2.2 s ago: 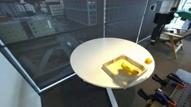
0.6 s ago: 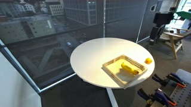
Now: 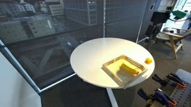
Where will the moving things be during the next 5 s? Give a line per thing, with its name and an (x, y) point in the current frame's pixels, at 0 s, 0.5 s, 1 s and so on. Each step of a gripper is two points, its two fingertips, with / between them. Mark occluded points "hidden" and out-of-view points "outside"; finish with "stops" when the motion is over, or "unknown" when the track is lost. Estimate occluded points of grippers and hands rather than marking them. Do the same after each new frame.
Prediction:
gripper: (153, 40)/(147, 43) (146, 39)/(140, 41) (144, 40)/(137, 42) (142, 42)/(135, 44) (140, 44)/(134, 46) (140, 47)/(134, 50) (139, 49)/(133, 53) (138, 51)/(133, 54) (138, 51)/(133, 54) (139, 51)/(133, 55) (138, 53)/(132, 56)

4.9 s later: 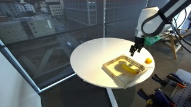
gripper: (138, 53)/(132, 56) (138, 55)/(131, 58) (136, 57)/(130, 60) (133, 57)/(127, 61) (131, 59)/(124, 62) (131, 60)/(124, 64) (132, 62)/(125, 65) (131, 63)/(124, 66) (131, 63)/(123, 66) (130, 64)/(123, 67) (131, 65)/(123, 68)

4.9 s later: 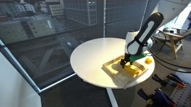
yellow banana: (129, 69) (129, 69) (130, 69) (130, 69) (129, 69) (128, 68) (128, 65) (129, 63) (130, 61) (131, 58) (133, 56)
gripper: (131, 65)/(123, 67) (131, 66)/(124, 68) (129, 68)/(125, 69) (129, 68)/(126, 69) (128, 67)/(125, 69) (127, 66)/(124, 67) (127, 64)/(123, 65) (127, 62)/(124, 63) (128, 59)/(125, 60) (129, 56)/(126, 57) (132, 55)/(128, 56)

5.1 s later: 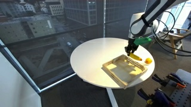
yellow banana: (133, 56) (136, 55) (137, 53) (137, 53) (135, 53) (136, 53) (137, 52) (138, 52) (138, 53) stops
gripper: (132, 55)/(129, 56) (134, 53)/(131, 54) (136, 53)/(132, 53) (135, 53)/(132, 53) (134, 52)/(130, 53) (134, 52)/(131, 52) (136, 51)/(133, 51) (138, 51)/(134, 51) (138, 52)/(134, 52) (138, 53)/(134, 53) (138, 53)/(135, 53)

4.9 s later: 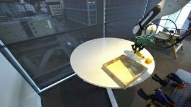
yellow banana: (138, 54) (138, 54) (138, 54) (135, 56) stops
gripper: (138, 53)/(135, 53) (139, 53)/(135, 53) (139, 54)/(135, 54) (140, 54)/(134, 53) (141, 53)/(133, 53) (141, 53)/(133, 52) (141, 52)/(132, 51) (142, 51)/(133, 50) (145, 51)/(136, 51) (148, 52)/(139, 51) (151, 52)/(141, 52)

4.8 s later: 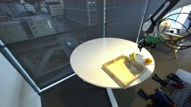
gripper: (150, 52)/(140, 52) (152, 53)/(142, 53) (153, 53)/(143, 53) (153, 53)/(143, 53) (153, 53)/(143, 53) (153, 54)/(143, 54) (154, 54)/(144, 54) (156, 54)/(146, 53) (156, 53)/(146, 53) (156, 54)/(146, 54) (156, 56)/(146, 56)

